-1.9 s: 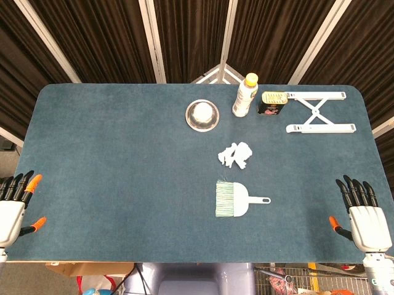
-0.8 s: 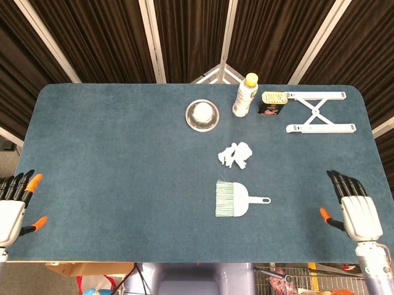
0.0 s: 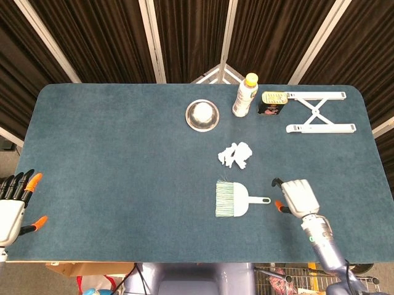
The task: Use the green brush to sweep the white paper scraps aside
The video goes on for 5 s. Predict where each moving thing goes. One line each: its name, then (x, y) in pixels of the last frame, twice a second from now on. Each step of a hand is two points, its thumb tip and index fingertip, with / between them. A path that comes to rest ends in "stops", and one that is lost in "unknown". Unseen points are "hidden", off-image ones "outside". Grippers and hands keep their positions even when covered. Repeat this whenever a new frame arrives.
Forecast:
green hand brush: (237, 199) (237, 199) (237, 199) (237, 199) (237, 199) (235, 194) (236, 177) (235, 162) (261, 149) (294, 132) (269, 137)
white paper scraps: (236, 155) (236, 155) (236, 155) (236, 155) (236, 155) (236, 155) (236, 155) (236, 155) (246, 150) (257, 147) (259, 147)
right robot hand: (275, 201)/(273, 186) (262, 207)/(260, 195) (258, 205)/(257, 193) (258, 205)/(257, 195) (258, 204)/(257, 196) (257, 196)/(255, 189) (258, 178)/(257, 171) (256, 163)/(255, 156) (282, 151)/(281, 144) (317, 136)/(317, 128) (289, 138)/(289, 130)

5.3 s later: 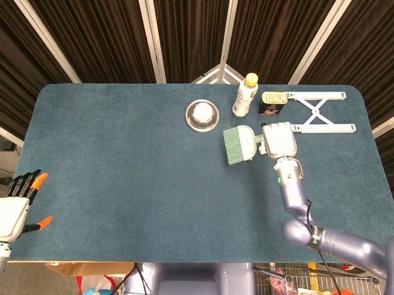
green hand brush: (245, 144) (259, 142) (294, 134) (296, 133) (260, 148) (272, 146) (301, 137) (295, 157) (271, 189) (266, 198) (270, 199)
white paper scraps: (259, 147) (262, 146) (267, 145) (266, 145) (264, 146) (270, 145) (276, 143) stops
right robot hand: (262, 142)/(263, 134) (275, 142)/(275, 136) (311, 135)/(312, 128) (315, 133)/(315, 126) (275, 145)/(274, 137) (285, 143)/(284, 136) (315, 136)/(316, 129) (315, 156)/(314, 148) (295, 189)/(294, 180) (291, 199)/(288, 186) (307, 200)/(300, 170)

